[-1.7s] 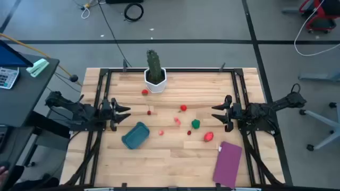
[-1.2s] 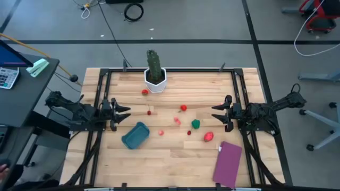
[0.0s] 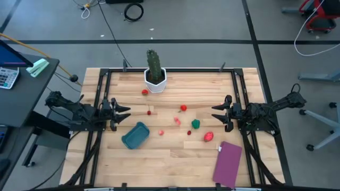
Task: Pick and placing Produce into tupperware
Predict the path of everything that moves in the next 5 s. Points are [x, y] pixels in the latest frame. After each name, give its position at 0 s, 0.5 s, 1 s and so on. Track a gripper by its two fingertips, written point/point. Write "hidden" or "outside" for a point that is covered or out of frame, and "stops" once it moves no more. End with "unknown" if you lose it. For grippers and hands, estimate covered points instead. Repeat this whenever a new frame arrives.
robot's left gripper: [130, 109]/[131, 114] [130, 109]/[131, 114] [130, 109]/[130, 114] [130, 108]/[130, 113] [125, 97]/[127, 102] [134, 101]/[136, 106] [141, 98]/[143, 104] [141, 95]/[143, 100] [143, 94]/[145, 100] [145, 95]/[146, 100] [146, 94]/[147, 100]
robot's right gripper: [211, 115]/[211, 108] [211, 115]/[211, 108] [211, 115]/[211, 108] [211, 115]/[211, 108] [211, 115]/[211, 108] [211, 115]/[211, 108] [213, 111]/[213, 105] [214, 109]/[214, 103] [214, 109]/[214, 102] stops

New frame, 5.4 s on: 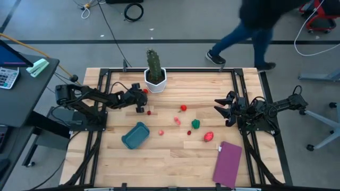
small red strawberry: [145, 92] [145, 92] [144, 91] [144, 89] [145, 93] [142, 111] [135, 130] hidden hidden hidden hidden
robot's left gripper: [147, 93]/[148, 98] [147, 94]/[147, 97] [146, 94]/[147, 95] [146, 90]/[146, 90] [147, 91]/[147, 91] [144, 110]/[144, 110] [136, 130]/[136, 130] [137, 133]/[137, 133] [138, 135]/[138, 136] [137, 131]/[138, 135] [139, 119]/[140, 125]

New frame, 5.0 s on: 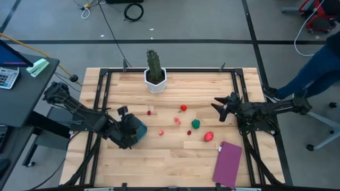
robot's left gripper: [139, 119]/[140, 125] [143, 108]/[145, 113] [144, 105]/[145, 110] [143, 105]/[144, 110] [142, 105]/[144, 110] [142, 105]/[143, 109] [142, 105]/[143, 109] [142, 105]/[143, 109] [142, 106]/[143, 110] [142, 106]/[143, 110] [141, 102]/[143, 106]
robot's right gripper: [211, 103]/[214, 98] [215, 107]/[219, 103] [215, 114]/[220, 110] [219, 108]/[225, 105] [218, 106]/[225, 103] [218, 105]/[225, 103] [219, 104]/[225, 103] [219, 105]/[226, 104] [219, 104]/[223, 104] [210, 103]/[212, 102] [182, 103]/[183, 102]

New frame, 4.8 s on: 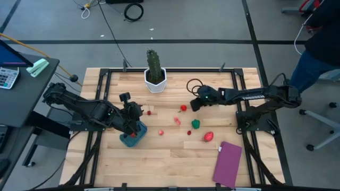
robot's left gripper: [142, 105]/[143, 110] [139, 94]/[142, 97] [136, 90]/[139, 94] [136, 90]/[138, 93] [136, 90]/[138, 93] [130, 92]/[133, 95] [137, 98]/[141, 100] [143, 99]/[146, 100] [146, 104]/[149, 105] stops
robot's right gripper: [191, 102]/[193, 101] [172, 111]/[173, 109] [147, 123]/[148, 121] [141, 131]/[142, 129] [141, 132]/[142, 126] [160, 123]/[161, 117] [187, 96]/[190, 91] [200, 92]/[204, 87] stops

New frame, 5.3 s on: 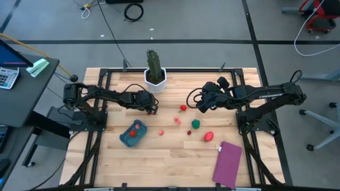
dark red cherry: [149, 112] hidden hidden hidden hidden hidden hidden hidden [138, 135] stops
robot's left gripper: [147, 105]/[150, 107] [149, 105]/[149, 106] [153, 106]/[153, 106] [139, 121]/[139, 121] [141, 129]/[142, 130] [140, 129]/[142, 131] [148, 130]/[149, 132] [156, 127]/[157, 130] [160, 128]/[161, 135] stops
robot's right gripper: [200, 92]/[204, 88] [200, 92]/[204, 88] [200, 92]/[204, 88] [200, 92]/[204, 88] [200, 92]/[204, 88] [200, 94]/[203, 90] [187, 113]/[188, 109] [189, 116]/[191, 112] [188, 116]/[189, 111] stops

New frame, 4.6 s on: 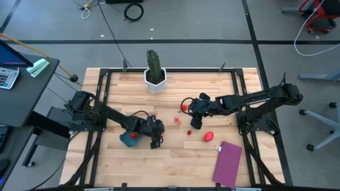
small round pink fruit: [161, 133] [161, 133] [161, 133] [159, 132] [152, 132] [148, 131] [144, 130] stops
robot's left gripper: [161, 130]/[162, 137] [160, 130]/[162, 136] [160, 130]/[162, 136] [161, 131]/[162, 134] [154, 131]/[155, 133] [135, 131]/[136, 133] [134, 128]/[137, 133] [136, 122]/[140, 126] stops
robot's right gripper: [188, 114]/[189, 109] [188, 114]/[189, 109] [188, 114]/[189, 109] [188, 114]/[189, 109] [188, 114]/[189, 109] [188, 114]/[189, 109] [188, 114]/[189, 109] [187, 120]/[189, 115] [191, 133]/[190, 128] [188, 137]/[187, 129] [187, 138]/[185, 130]

